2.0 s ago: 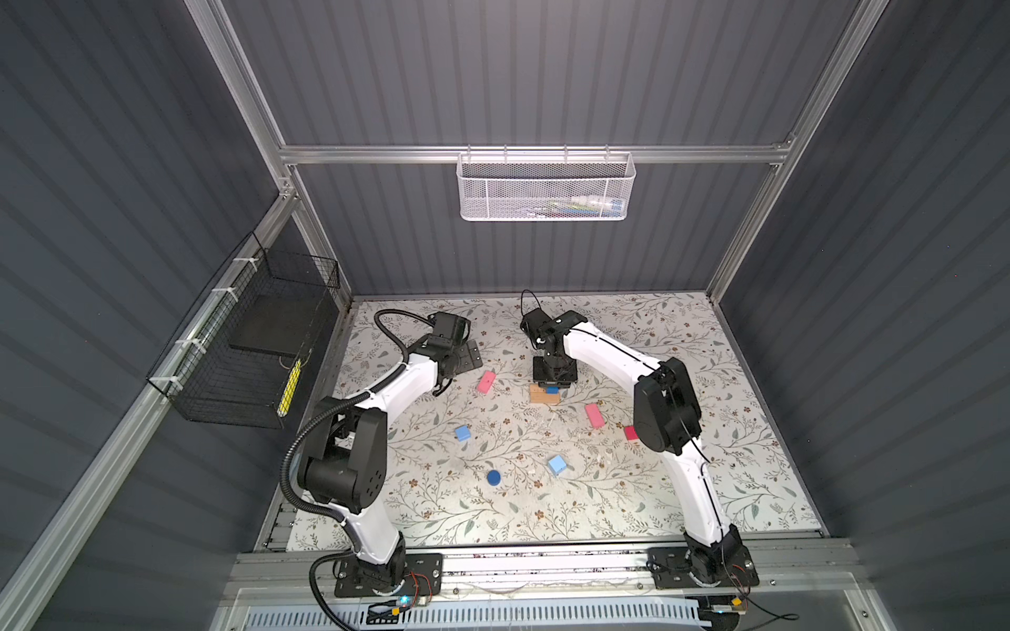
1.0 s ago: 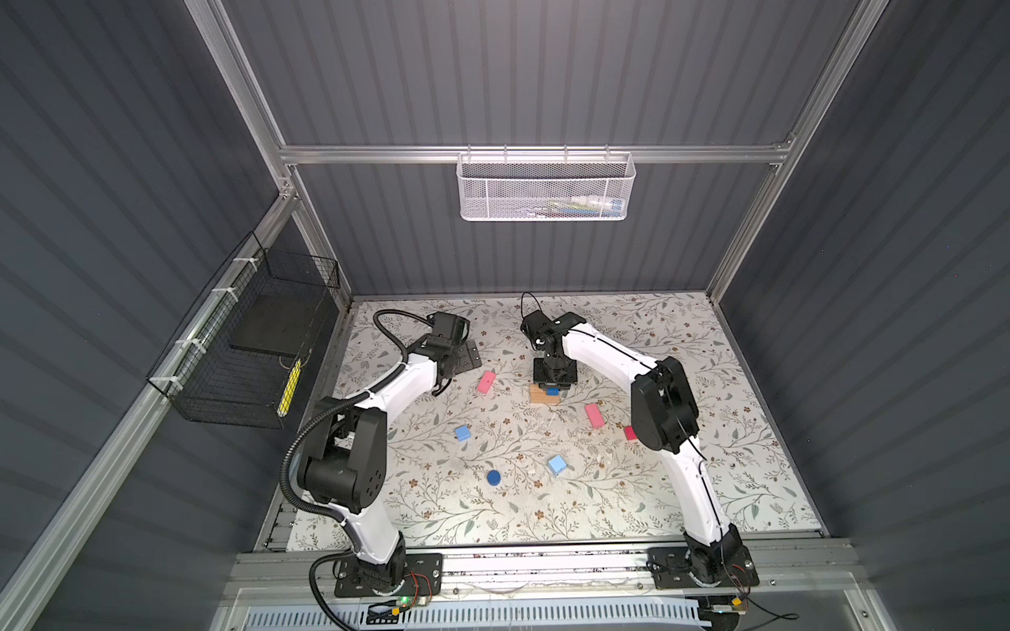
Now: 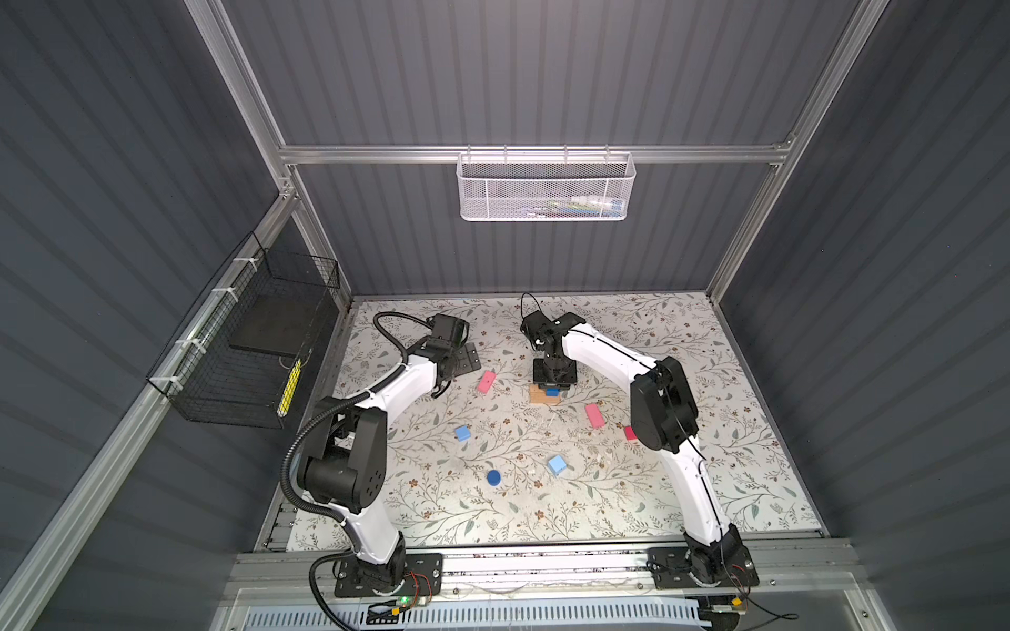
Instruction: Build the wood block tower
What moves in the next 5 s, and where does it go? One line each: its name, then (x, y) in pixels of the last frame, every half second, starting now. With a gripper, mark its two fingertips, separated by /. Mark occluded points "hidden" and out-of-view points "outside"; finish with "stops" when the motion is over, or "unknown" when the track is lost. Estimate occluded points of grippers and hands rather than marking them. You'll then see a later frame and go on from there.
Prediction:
right gripper: (544, 388)/(560, 388) (544, 388)/(560, 388) (544, 388)/(560, 388) (544, 388)/(560, 388) (544, 388)/(560, 388) (544, 388)/(560, 388) (544, 388)/(560, 388) (538, 388)/(567, 388) (537, 366)/(581, 369) (566, 340)/(595, 350) (591, 329)/(608, 344)

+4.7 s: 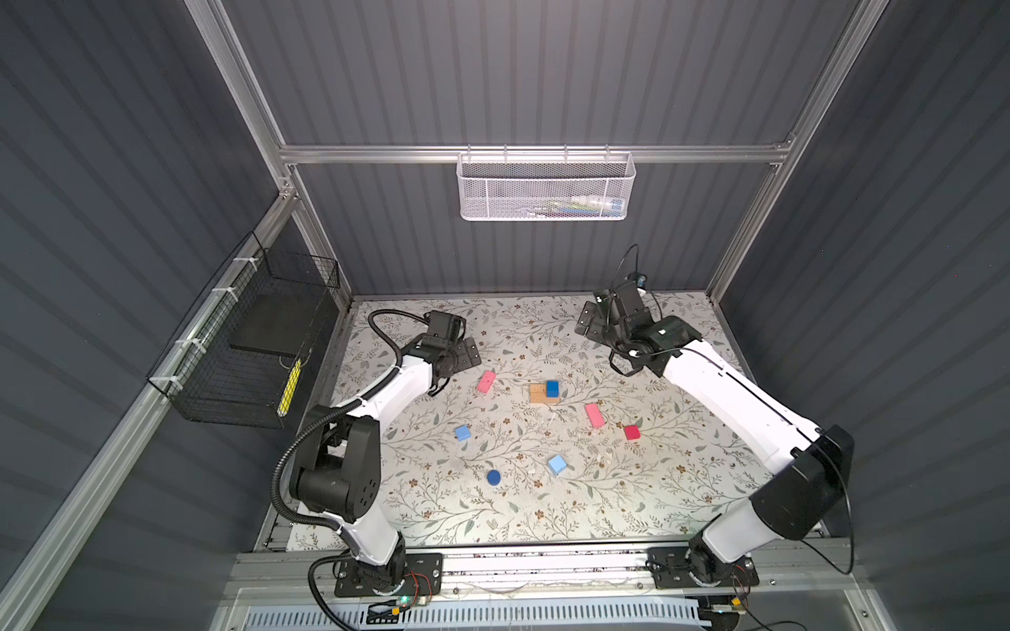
left gripper: (480, 364)/(473, 344) (498, 372)/(494, 350) (517, 389)/(517, 365) (537, 445)/(548, 420) (551, 477)/(568, 457) (552, 478)/(570, 461) (552, 476)/(567, 461) (552, 471)/(563, 459) (556, 464)/(567, 453) (553, 445)/(565, 437) (528, 398)/(542, 400)
right gripper: (578, 330)/(601, 342) (600, 328)/(613, 345) (620, 329)/(625, 349) (631, 338)/(636, 359) (630, 339)/(636, 361) (633, 340)/(639, 362) (636, 342)/(642, 364) (636, 342)/(642, 364) (634, 343)/(640, 364) stops

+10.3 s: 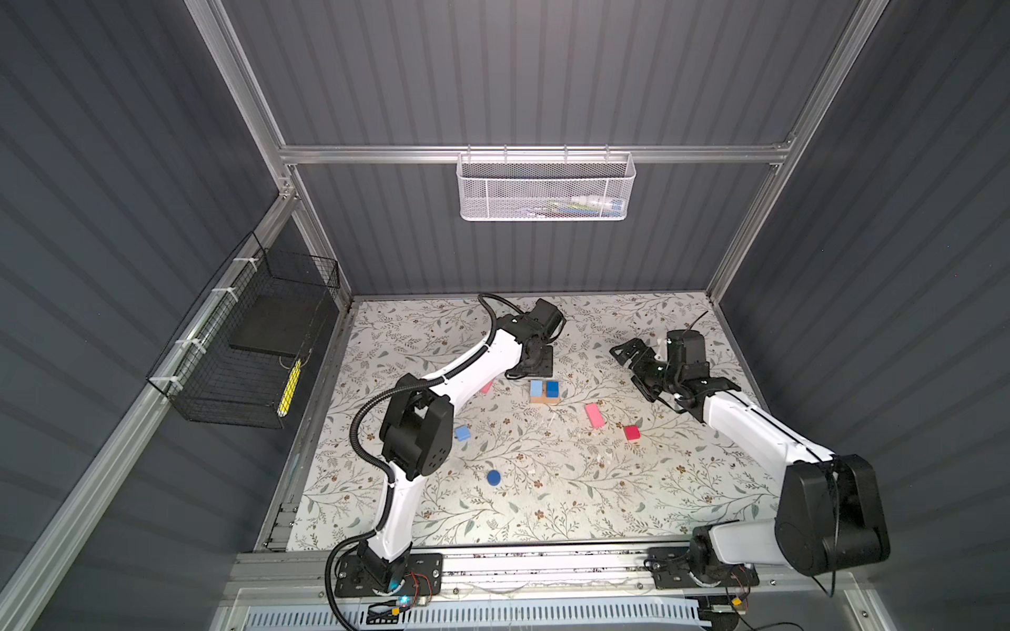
right gripper: (611, 349)/(622, 368) (585, 348)/(606, 373) (560, 359)/(584, 381) (553, 365)/(575, 384) (551, 370)/(571, 385) (550, 372)/(568, 385) stops

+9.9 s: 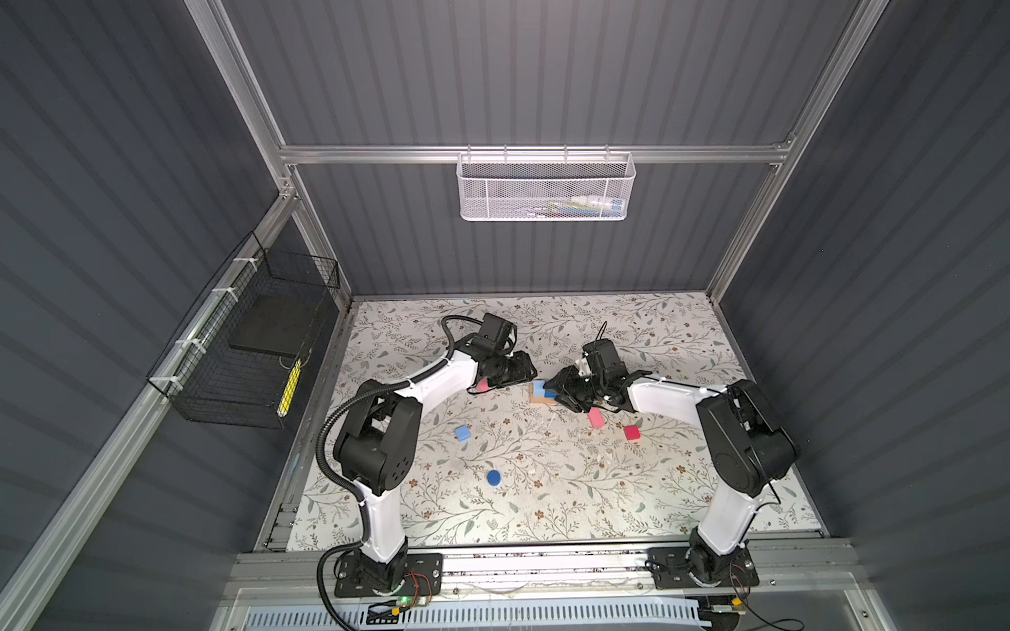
right gripper: (543, 385)/(555, 398) (543, 385)/(555, 398) (541, 385)/(554, 398) (541, 384)/(554, 398) (541, 384)/(554, 398) (541, 385)/(554, 398) (540, 382)/(554, 396) (541, 382)/(554, 396) (545, 380)/(558, 394) (552, 376)/(566, 390) (551, 360)/(564, 375)

